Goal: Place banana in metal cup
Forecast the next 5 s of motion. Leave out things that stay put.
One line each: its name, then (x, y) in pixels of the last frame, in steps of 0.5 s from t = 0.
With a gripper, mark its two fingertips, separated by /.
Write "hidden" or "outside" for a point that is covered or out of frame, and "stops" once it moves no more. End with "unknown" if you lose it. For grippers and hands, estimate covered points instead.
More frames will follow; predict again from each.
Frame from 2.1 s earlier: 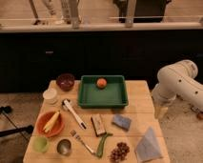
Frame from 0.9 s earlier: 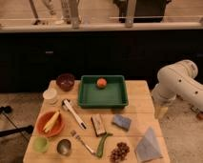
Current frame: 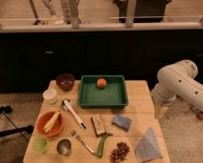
robot's right gripper: (157, 118)/(151, 96) (146, 116)/(138, 95) (134, 116)/(123, 95) (120, 118)/(108, 97) (119, 118)/(107, 98) (118, 118)/(106, 98) (101, 118)/(88, 99) (89, 118)/(75, 101) (79, 119)/(64, 104) (77, 120)/(61, 105) (77, 120)/(61, 105)

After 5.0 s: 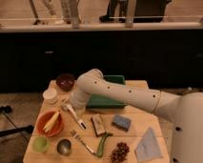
robot's right gripper: (77, 120)/(61, 105) (69, 119)/(53, 105) (61, 119)/(46, 105) (54, 121)/(38, 107) (51, 120)/(40, 111) (51, 123)/(40, 113) (54, 127)/(42, 119) (57, 127)/(42, 117) (59, 125)/(44, 115) (54, 122)/(49, 119) (52, 120)/(50, 119)

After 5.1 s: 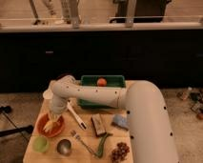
yellow banana: (52, 123) (52, 119) (52, 115) (50, 119) (48, 125) (48, 126) (47, 126) (48, 132) (50, 139) (55, 144) (57, 145)
robot's right gripper: (52, 120)/(50, 119) (53, 116)/(52, 115) (55, 111)/(53, 111) (52, 114)/(50, 113) (49, 120)/(48, 119) (50, 122)/(49, 121) (50, 122)/(49, 121) (51, 126)/(50, 125) (54, 133)/(52, 132) (59, 140)/(58, 139) (62, 141)/(61, 140)

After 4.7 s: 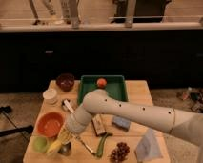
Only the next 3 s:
yellow banana: (57, 145) (58, 146) (58, 146) (59, 146) (60, 146) (60, 146) (62, 145)
robot's right gripper: (61, 141)/(60, 139) (63, 142)/(61, 140) (62, 141)/(61, 140) (64, 142)/(62, 140) (65, 143)/(62, 140) (71, 149)/(56, 134) (73, 151)/(55, 131)

